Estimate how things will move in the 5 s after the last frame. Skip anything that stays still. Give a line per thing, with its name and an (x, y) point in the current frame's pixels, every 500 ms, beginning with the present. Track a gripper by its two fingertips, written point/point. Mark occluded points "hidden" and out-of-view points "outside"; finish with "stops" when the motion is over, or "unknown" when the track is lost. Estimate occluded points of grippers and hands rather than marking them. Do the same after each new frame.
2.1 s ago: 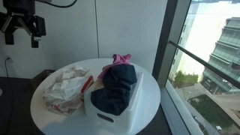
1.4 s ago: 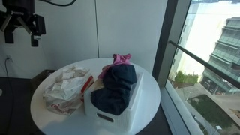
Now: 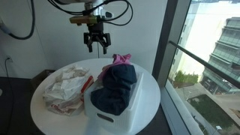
bright pink cloth: (116, 65) (116, 65) (116, 65) (116, 65) (112, 61) (91, 54) (61, 57) (54, 68) (55, 72) (60, 73) (65, 74)
gripper: (106, 54)/(92, 53) (119, 56)/(108, 55) (126, 61)/(115, 60) (122, 63)/(118, 63) (117, 60)/(116, 60) (95, 42)/(94, 42) (59, 40)/(58, 40) (57, 54)/(56, 54) (60, 63)/(59, 63) (63, 58)/(62, 59) (66, 60)/(65, 61)

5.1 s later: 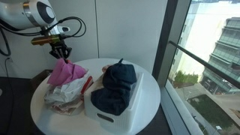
bright pink cloth: (66, 74) (65, 83) (67, 87) (70, 85) stops
navy blue garment: (114, 89) (114, 89) (114, 89) (114, 89) (114, 89) (114, 89) (114, 89) (115, 89) (115, 89) (115, 87) (96, 62)
gripper: (67, 64)/(66, 64) (67, 78)/(66, 78) (75, 86)/(74, 86) (77, 81)/(71, 82) (82, 63)/(67, 62) (105, 59)/(90, 57) (124, 66)/(111, 62) (128, 72)/(117, 67) (125, 73)/(121, 71) (124, 65)/(123, 65) (111, 34)/(110, 34)

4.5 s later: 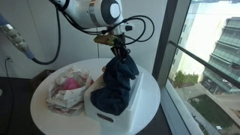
navy blue garment: (115, 87) (95, 60) (77, 37) (69, 38) (62, 40) (61, 41) (60, 42) (66, 56) (67, 64) (68, 72) (65, 82)
gripper: (123, 64)/(122, 63) (110, 32)/(108, 32) (70, 4)/(69, 4) (55, 7)/(54, 7) (65, 16)/(64, 16) (58, 4)/(57, 5) (60, 10)/(59, 11) (71, 35)/(70, 35) (67, 43)/(66, 43) (71, 57)/(70, 57) (67, 75)/(65, 75)

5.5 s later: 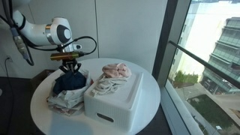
pale pink cloth: (117, 71) (117, 71) (117, 71) (117, 71) (117, 71) (117, 71) (117, 71) (116, 70) (113, 61) (111, 53) (97, 56)
gripper: (74, 78)/(73, 79) (76, 90)/(75, 90) (78, 87)/(73, 87) (75, 67)/(62, 66) (100, 49)/(86, 49) (115, 61)/(103, 59) (121, 71)/(110, 69) (120, 74)/(113, 73) (118, 70)/(115, 70) (114, 52)/(111, 51) (87, 35)/(83, 35)

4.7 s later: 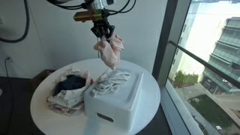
pale pink cloth: (110, 50) (90, 59) (71, 68) (65, 74) (67, 80) (70, 84) (70, 81) stops
gripper: (109, 44)/(106, 44) (71, 35)/(67, 36) (60, 54)/(56, 54) (65, 76)/(62, 76) (77, 81)/(74, 82) (78, 86)/(76, 87) (79, 80)/(70, 81) (92, 64)/(81, 64) (116, 68)/(104, 65) (111, 75)/(100, 70) (112, 83)/(102, 78)

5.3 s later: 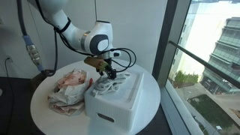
white towel: (110, 83) (109, 82) (99, 81) (86, 79) (77, 79) (76, 80) (76, 80) (77, 82) (77, 81) stops
gripper: (110, 82)/(103, 79) (107, 79)/(106, 79) (101, 61)/(100, 61) (73, 40)/(71, 40) (54, 42)/(53, 42) (71, 65)/(63, 67) (79, 78)/(68, 76) (82, 83)/(75, 81) (79, 81)/(77, 81) (76, 76)/(75, 76) (72, 65)/(69, 65)

